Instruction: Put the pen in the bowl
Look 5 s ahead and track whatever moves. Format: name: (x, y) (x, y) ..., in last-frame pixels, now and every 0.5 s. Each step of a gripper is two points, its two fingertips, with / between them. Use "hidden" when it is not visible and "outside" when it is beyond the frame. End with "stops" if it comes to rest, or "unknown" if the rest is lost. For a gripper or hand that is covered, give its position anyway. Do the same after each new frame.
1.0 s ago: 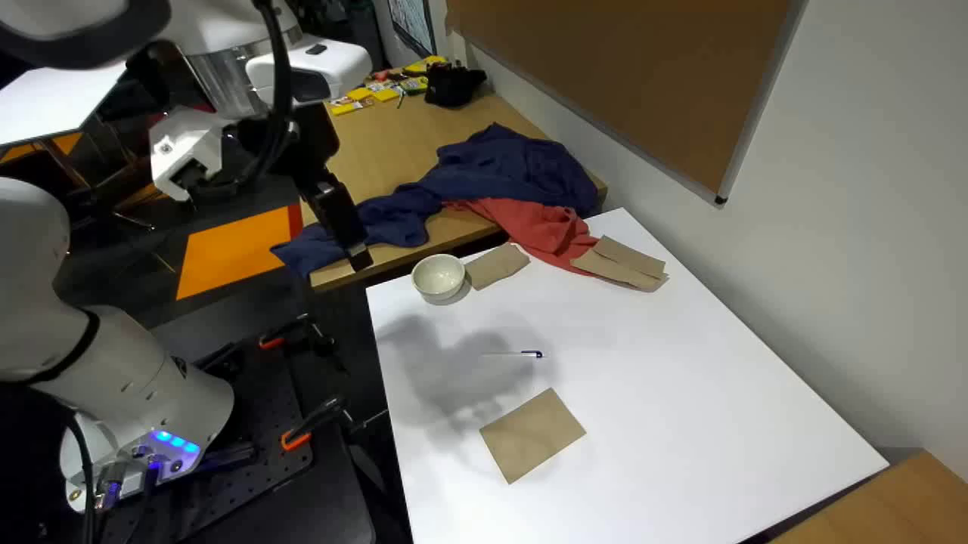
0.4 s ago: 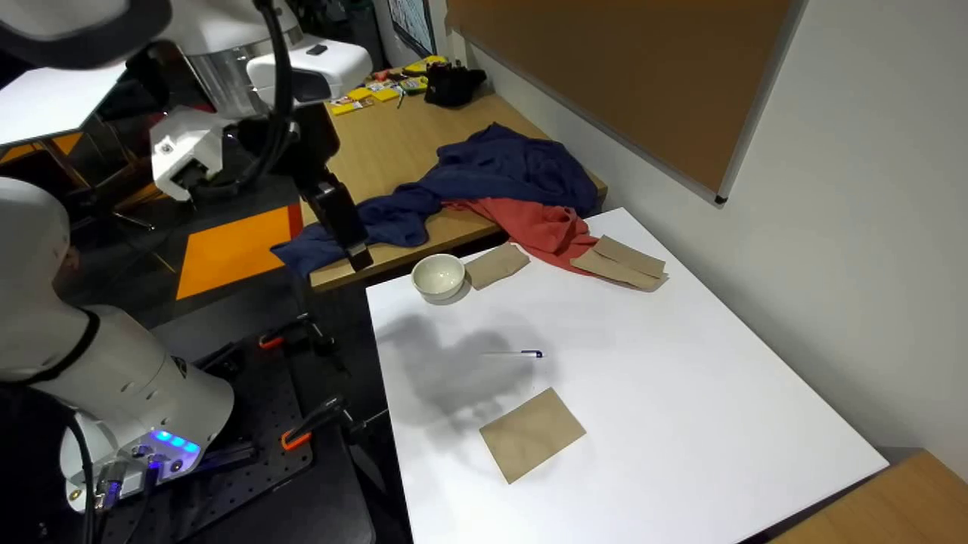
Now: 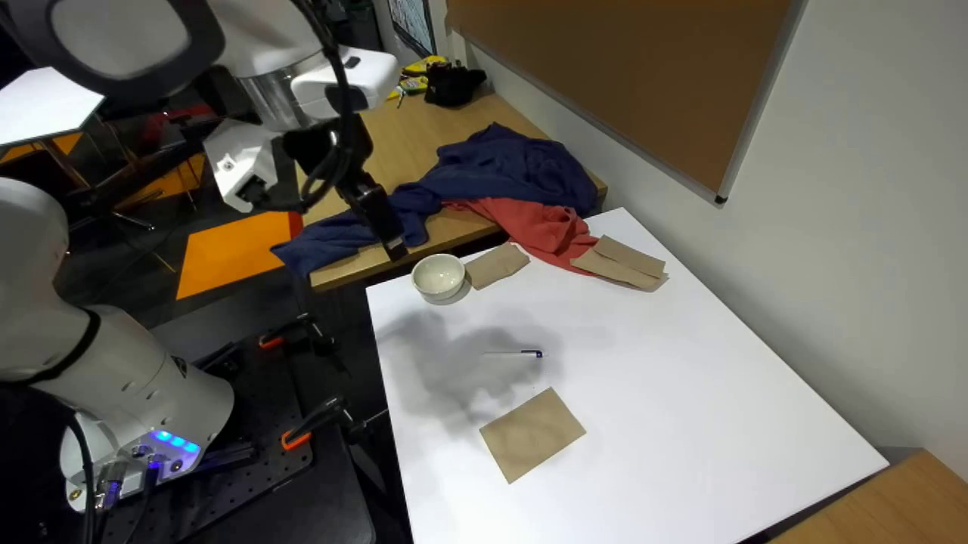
gripper: (402, 255)/(372, 224) (440, 283)/(414, 250) (460, 308)/(440, 272) (479, 307)/(462, 272) (480, 312)/(464, 276) (490, 336)/(479, 300) (504, 353)/(497, 318) (510, 362)/(504, 327) (517, 367)/(510, 334) (519, 373)/(512, 340) (516, 375)/(512, 353)

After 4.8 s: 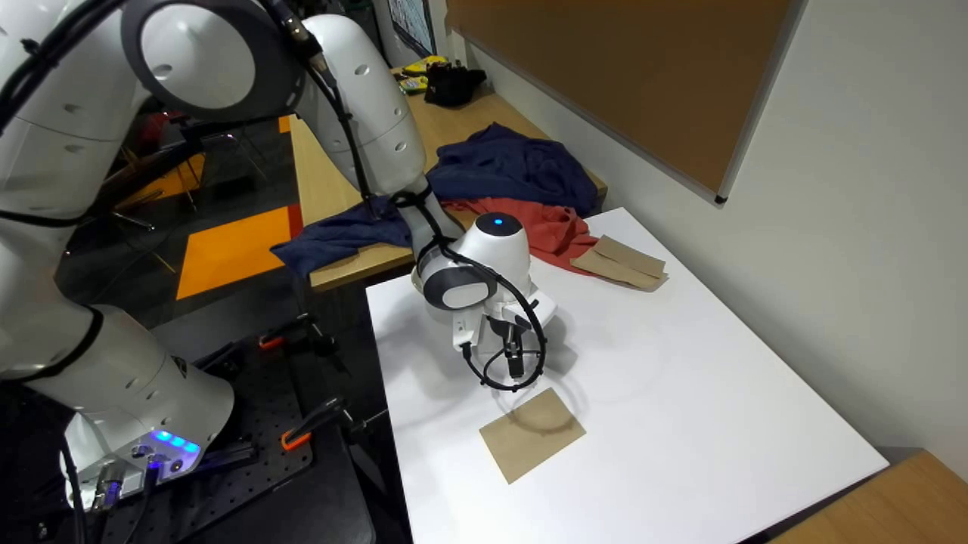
white pen with dark cap: (511, 355) (504, 346) (496, 338) (483, 324) (445, 298) (410, 288) (404, 283) (411, 280) (420, 280) (426, 278) (433, 284)
gripper: (518, 376)/(512, 347) (514, 370)/(512, 360) (512, 364)/(511, 359) (486, 326)/(484, 322) (446, 297)/(443, 294) (415, 289)/(411, 286) (408, 284)/(403, 282) (415, 280)/(411, 278) (424, 283)/(420, 282) (429, 279)/(425, 278) (437, 276)/(425, 273)

